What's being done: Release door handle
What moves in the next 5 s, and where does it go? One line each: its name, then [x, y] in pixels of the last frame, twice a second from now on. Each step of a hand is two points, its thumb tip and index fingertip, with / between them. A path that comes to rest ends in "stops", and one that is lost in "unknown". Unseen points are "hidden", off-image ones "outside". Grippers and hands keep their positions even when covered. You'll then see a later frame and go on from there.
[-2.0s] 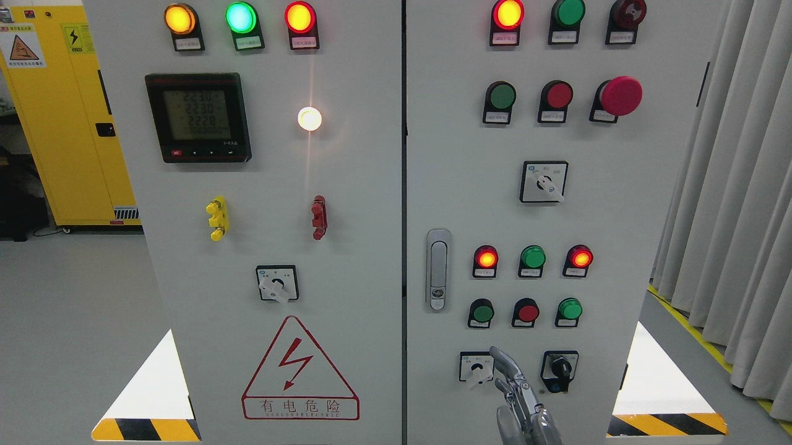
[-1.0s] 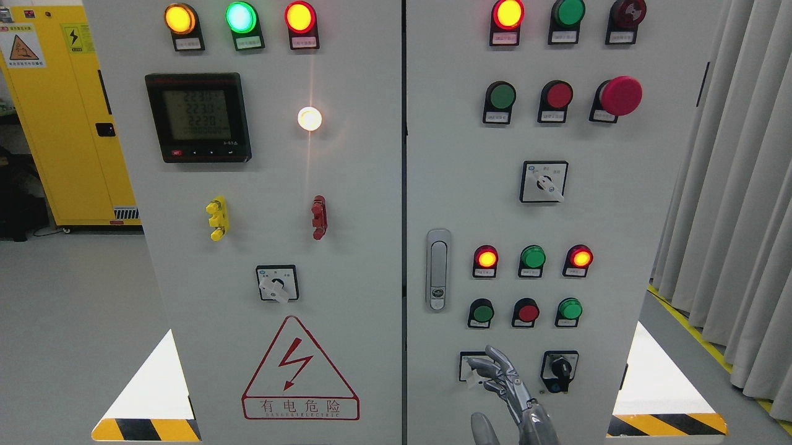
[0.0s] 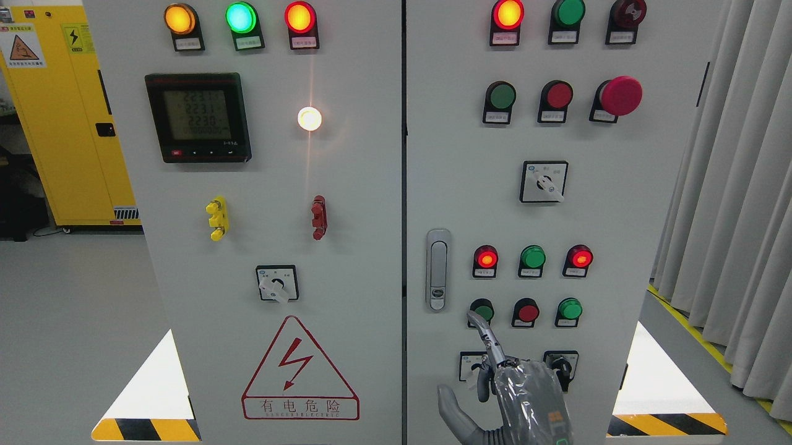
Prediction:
robot hand: [443, 388]/[469, 313] [438, 373]/[462, 300] [428, 368]/[449, 296] [418, 363]/[437, 292] stops

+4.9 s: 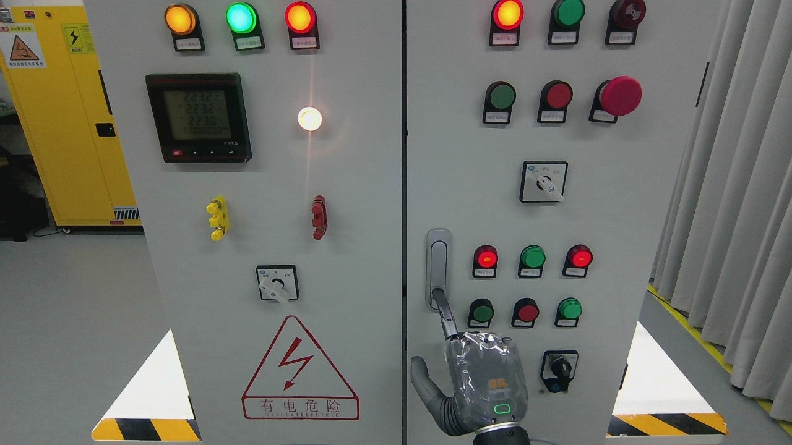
robot hand: [417, 358]/[437, 290] [417, 361]/[437, 290] [416, 363]/[437, 292] [416, 363]/[437, 292] [416, 365]/[437, 293] [416, 366]/[437, 294] [417, 368]/[436, 297] [417, 370]/[436, 298] [417, 369]/[436, 299] [418, 366]/[436, 301] [420, 363]/[437, 309]

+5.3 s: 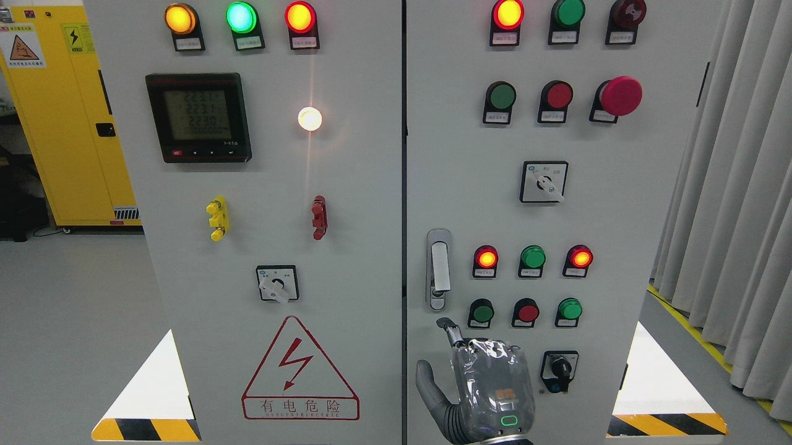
robot hand: [422, 362]/[441, 321] [434, 354]/[458, 343] [442, 344]/[473, 360] [434, 323]/[472, 347] [427, 305]/[468, 331] [422, 296]/[463, 320] [421, 292]/[462, 314] [423, 288]/[462, 310] [425, 285]/[463, 307] stops

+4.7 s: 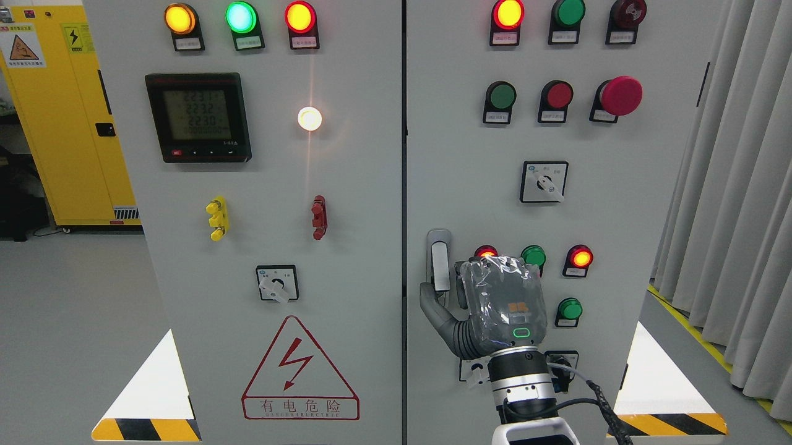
robot hand: [426, 284]/[463, 305] [431, 282]/[465, 305] [434, 280]/[466, 305] [436, 278]/[468, 305] [439, 278]/[470, 304] [442, 277]/[473, 303] [445, 276]/[476, 302] [447, 276]/[478, 302] [448, 276]/[481, 301] stops

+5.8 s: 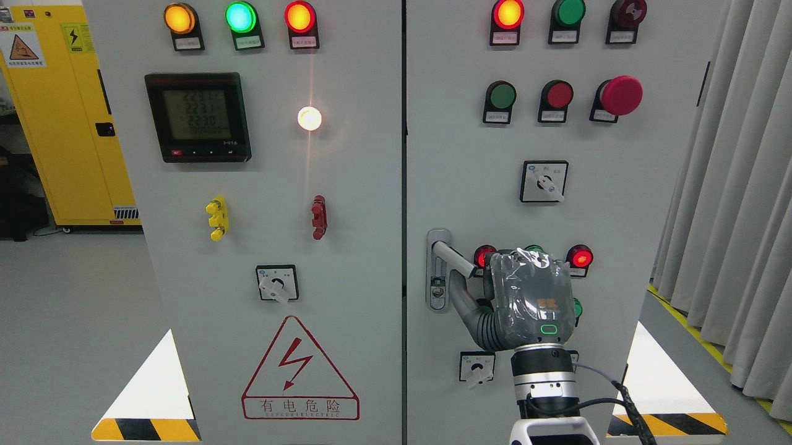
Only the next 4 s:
robot hand: [455, 271]/[489, 297] [456, 269]/[490, 295] [457, 268]/[491, 294] [458, 265]/[492, 291] [458, 262]/[493, 288] [463, 283]/[496, 305] [471, 310]/[500, 322] [494, 319]/[516, 295] [515, 323]/[531, 267]

